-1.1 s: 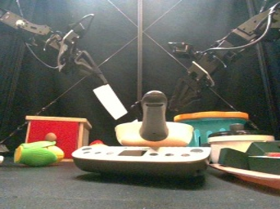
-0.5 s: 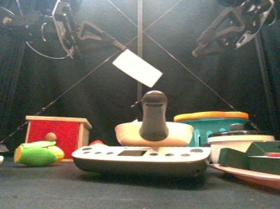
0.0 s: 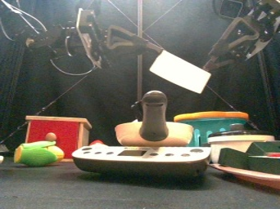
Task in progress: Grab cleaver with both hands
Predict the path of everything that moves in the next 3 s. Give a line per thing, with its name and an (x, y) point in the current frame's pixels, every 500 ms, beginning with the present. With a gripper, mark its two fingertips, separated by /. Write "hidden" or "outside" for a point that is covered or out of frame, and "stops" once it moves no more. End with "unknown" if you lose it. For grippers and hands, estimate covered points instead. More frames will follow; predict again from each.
white-bladed toy cleaver: (174, 68) (195, 71) (200, 71) (205, 72) (209, 70) (230, 76) (249, 83)
left gripper: (147, 44)/(147, 47) (165, 46)/(164, 49) (170, 47)/(168, 50) (175, 48)/(174, 51) (177, 52)/(175, 55) (191, 62)/(188, 64) (209, 73)/(205, 76)
right gripper: (206, 69)/(203, 69) (222, 69)/(218, 72) (230, 70)/(224, 74) (229, 79)/(227, 78) (236, 76)/(234, 75) (260, 78)/(258, 77) outside

